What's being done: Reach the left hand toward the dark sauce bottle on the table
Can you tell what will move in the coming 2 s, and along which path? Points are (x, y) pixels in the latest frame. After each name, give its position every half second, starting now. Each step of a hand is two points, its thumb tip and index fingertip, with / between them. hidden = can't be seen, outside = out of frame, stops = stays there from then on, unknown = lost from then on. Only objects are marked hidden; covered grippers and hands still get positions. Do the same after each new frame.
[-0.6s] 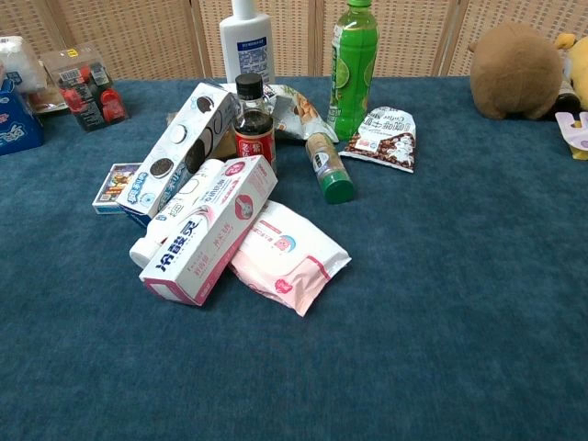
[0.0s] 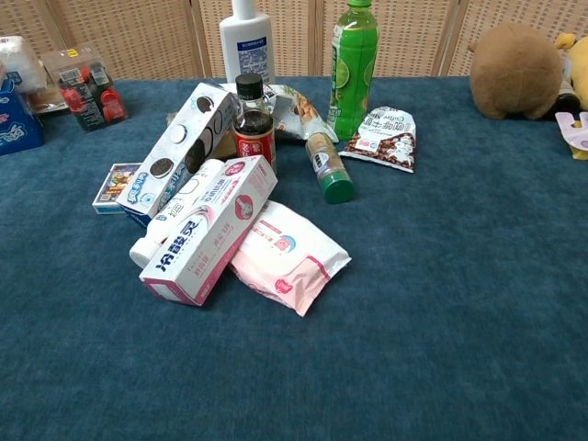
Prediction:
silver five-fingered robot hand: outside (0, 103)/(95, 62) (102, 133)/(203, 98) (133, 155)/(232, 132) (143, 164)/(237, 143)

